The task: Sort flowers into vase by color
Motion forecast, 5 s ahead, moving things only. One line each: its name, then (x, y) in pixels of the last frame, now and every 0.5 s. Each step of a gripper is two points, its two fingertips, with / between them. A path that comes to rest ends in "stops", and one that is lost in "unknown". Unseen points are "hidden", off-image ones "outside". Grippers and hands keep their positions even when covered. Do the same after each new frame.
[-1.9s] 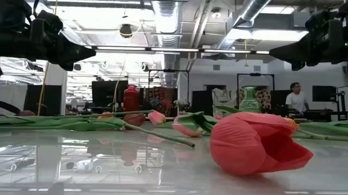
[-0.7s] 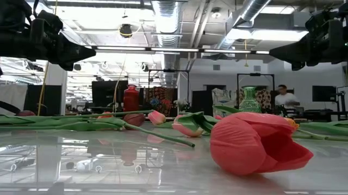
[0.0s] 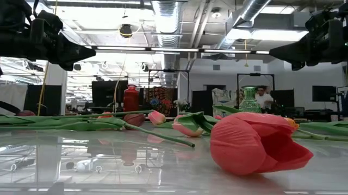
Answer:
orange tulip: (54, 118) (54, 118) (54, 118) (54, 118) (54, 118) (54, 118) (54, 118) (54, 118) (52, 116) (55, 97) (76, 58)
robot's left gripper: (95, 55)/(95, 54) (95, 55)/(95, 54) (96, 57)/(96, 53) (92, 69)/(88, 61) (77, 80)/(69, 72) (60, 102)/(49, 95) (50, 116)/(38, 112) (40, 127)/(28, 125) (32, 126)/(29, 126) (45, 104)/(45, 103) (100, 61)/(100, 60)
robot's right gripper: (269, 55)/(268, 55) (269, 53)/(268, 54) (269, 50)/(268, 51) (269, 50)/(268, 51) (269, 50)/(268, 51) (269, 50)/(268, 51) (269, 51)/(268, 51) (269, 50)/(268, 51) (269, 50)/(268, 51) (270, 47)/(268, 51) (271, 31)/(268, 36)

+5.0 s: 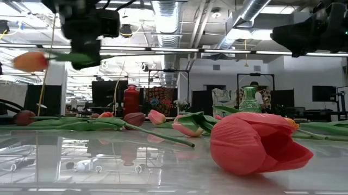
orange tulip: (76, 58) (124, 37) (143, 35) (149, 31) (151, 30) (151, 31) (151, 30) (161, 34) (185, 35) (214, 30) (243, 24)
robot's left gripper: (100, 61)/(100, 60) (148, 45)/(148, 44) (163, 46)/(163, 46) (169, 40)/(169, 40) (169, 41)/(169, 40) (168, 40)/(169, 40) (167, 44)/(170, 36) (169, 46)/(171, 30) (170, 49)/(170, 36) (171, 50)/(172, 39) (172, 51)/(173, 39)
robot's right gripper: (271, 31)/(268, 36) (255, 22)/(253, 22) (220, 27)/(218, 22) (185, 38)/(182, 31) (169, 51)/(166, 42) (168, 51)/(166, 44) (167, 48)/(167, 47) (175, 55)/(175, 54) (205, 42)/(205, 42) (231, 28)/(231, 28) (239, 28)/(239, 28)

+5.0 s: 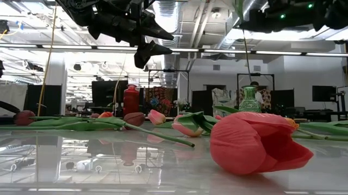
orange tulip: (243, 24) (234, 35) (233, 43) (236, 59) (236, 62) stops
robot's left gripper: (172, 51)/(173, 39) (172, 51)/(173, 39) (172, 51)/(173, 39) (172, 51)/(173, 39) (168, 57)/(169, 46) (143, 75)/(146, 61) (123, 83)/(136, 70) (124, 112)/(141, 100) (120, 129)/(139, 120) (129, 128)/(136, 124) (133, 126)/(133, 126)
robot's right gripper: (239, 28)/(239, 28) (233, 42)/(234, 42) (235, 48)/(236, 48) (235, 53)/(240, 52) (240, 53)/(247, 51) (245, 48)/(251, 48) (243, 43)/(248, 44) (243, 39)/(247, 41) (243, 36)/(247, 38) (245, 32)/(247, 35) (246, 30)/(248, 33)

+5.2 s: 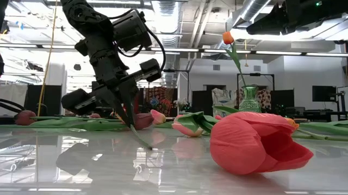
orange tulip: (130, 124) (152, 84) (181, 33) (206, 8) (233, 24) (236, 32) (237, 45) (243, 60) stops
robot's left gripper: (133, 125)/(133, 125) (150, 85)/(150, 85) (182, 31)/(182, 31) (208, 0)/(208, 0) (235, 23)/(235, 23) (237, 39)/(237, 39) (237, 44)/(237, 44) (229, 50)/(235, 49) (212, 57)/(218, 57) (188, 56)/(190, 54) (183, 65)/(183, 61)
robot's right gripper: (246, 30)/(248, 33) (246, 29)/(247, 32) (244, 8)/(246, 15) outside/(247, 8) outside outside outside outside outside/(257, 3) (253, 13)/(255, 21) (250, 22)/(253, 30)

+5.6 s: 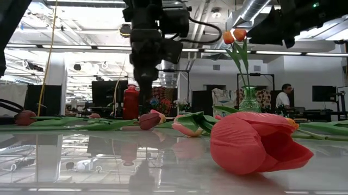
dark purple tulip: (94, 126) (94, 126) (94, 126) (97, 125) (109, 120) (136, 98) (152, 58) (160, 33) (154, 34) (149, 35) (146, 33)
robot's left gripper: (146, 99)/(146, 94) (137, 114)/(136, 113) (136, 127)/(137, 129) (138, 129)/(138, 129) (153, 119)/(153, 119) (192, 83)/(192, 83) (192, 31)/(192, 31) (174, 6)/(174, 6) (162, 13)/(162, 13) (158, 13)/(158, 13) (152, 9)/(152, 9)

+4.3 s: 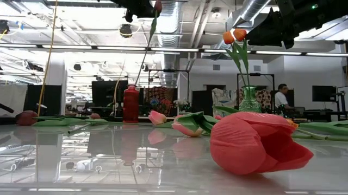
dark purple tulip: (150, 37) (148, 33) (144, 33) (145, 32) (145, 35) (148, 42) (145, 50) (145, 53) (143, 58) (141, 64) (139, 69)
robot's left gripper: (159, 15)/(159, 15) (154, 9)/(154, 9) (152, 14)/(152, 14) (152, 13)/(152, 13) (152, 16)/(152, 16) (156, 24)/(156, 24) (153, 32)/(153, 32) (149, 37)/(152, 35) (132, 39)/(135, 37) (113, 51)/(116, 49) (92, 59)/(95, 56)

